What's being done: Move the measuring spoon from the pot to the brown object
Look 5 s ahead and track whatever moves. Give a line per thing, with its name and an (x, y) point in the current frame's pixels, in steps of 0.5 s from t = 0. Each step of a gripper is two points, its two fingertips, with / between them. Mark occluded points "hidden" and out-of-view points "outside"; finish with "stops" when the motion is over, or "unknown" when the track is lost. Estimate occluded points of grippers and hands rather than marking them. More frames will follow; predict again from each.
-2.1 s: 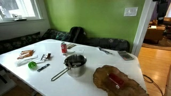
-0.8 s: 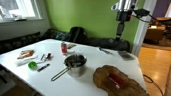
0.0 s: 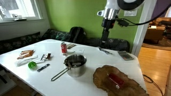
metal measuring spoons: (69, 65) (69, 65) (69, 65) (69, 65) (69, 65) (69, 65) (69, 65) (69, 65) (69, 65) (68, 65) (66, 64)
gripper: (102, 41)/(103, 45) (80, 48)/(81, 53) (74, 50)/(75, 56) (81, 56)/(85, 61) (72, 55)/(78, 60) (66, 53)/(72, 58) (72, 57)/(81, 59) (69, 58)/(79, 60) (63, 58)/(73, 61) (64, 61)/(68, 62) (61, 59)/(62, 59)

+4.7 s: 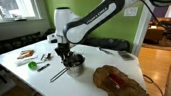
metal measuring spoons: (67, 65) (64, 62) (65, 62) (67, 62) (67, 62) (67, 62) (67, 62) (67, 62) (67, 62) (66, 62) (63, 59)
gripper: (63, 60)/(66, 61) (60, 56)/(60, 56) (61, 46)/(61, 46) (67, 42)/(69, 45) (68, 45)/(71, 51) (59, 50)/(62, 58) (60, 51)/(63, 59) (64, 51)/(66, 58) (64, 56)/(65, 59) (64, 58)/(65, 60) (60, 53)/(60, 54)

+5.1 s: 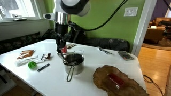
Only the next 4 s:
metal measuring spoons: (63, 58) (67, 53) (86, 49) (95, 49) (108, 57) (124, 70) (136, 79) (134, 81) (133, 83)
gripper: (59, 51)/(60, 52) (64, 37)/(65, 38) (86, 33)/(87, 34) (94, 33)/(94, 34) (113, 44)/(114, 45) (126, 55)/(127, 56) (139, 66)/(139, 66) (142, 68)/(142, 68) (132, 61)/(131, 62)

